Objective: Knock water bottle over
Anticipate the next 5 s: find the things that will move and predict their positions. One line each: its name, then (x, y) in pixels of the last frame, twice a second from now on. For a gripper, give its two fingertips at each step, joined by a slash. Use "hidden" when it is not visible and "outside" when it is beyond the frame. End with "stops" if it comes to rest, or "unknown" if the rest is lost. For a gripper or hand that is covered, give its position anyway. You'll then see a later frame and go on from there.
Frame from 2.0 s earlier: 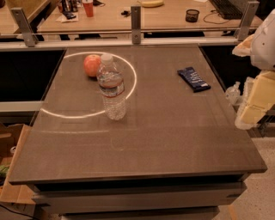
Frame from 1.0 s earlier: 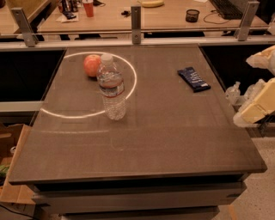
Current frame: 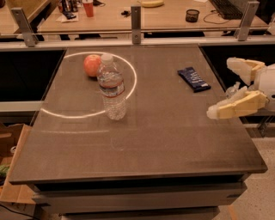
robot gripper with yellow fingers: (208, 113)/(228, 62) (203, 108)/(221, 57) (200, 110)/(217, 59) (174, 118)/(192, 64) (148, 125)/(167, 69) (127, 130)/(146, 74) (114, 131)/(133, 77) (104, 127)/(123, 74) (96, 122)/(115, 72) (89, 116)/(109, 71) (89, 104)/(107, 68)

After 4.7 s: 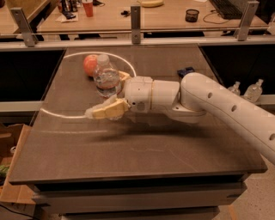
clear plastic water bottle: (109, 87) (111, 80) (113, 73) (118, 60) (122, 47) (126, 45) (131, 64) (134, 76) (131, 79) (128, 82) (125, 88)
robot gripper with yellow fingers: (86, 114)/(107, 71) (90, 99)/(107, 67) (93, 84)/(107, 62) (99, 77)/(106, 50) (106, 70)/(104, 37) (114, 70)/(105, 36) (125, 86)/(109, 58) (132, 97)/(112, 73) (131, 99)/(110, 75) (131, 101)/(108, 80) (131, 106)/(108, 87)

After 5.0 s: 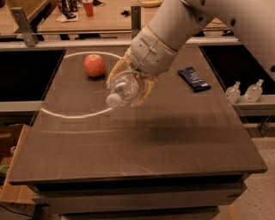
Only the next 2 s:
clear plastic water bottle: (125, 88) (120, 98) (117, 105) (115, 111) (112, 118)
robot gripper with yellow fingers: (131, 106)/(108, 87) (130, 114)/(105, 98) (129, 119)/(104, 105) (128, 124)/(103, 110) (127, 128)/(101, 115)

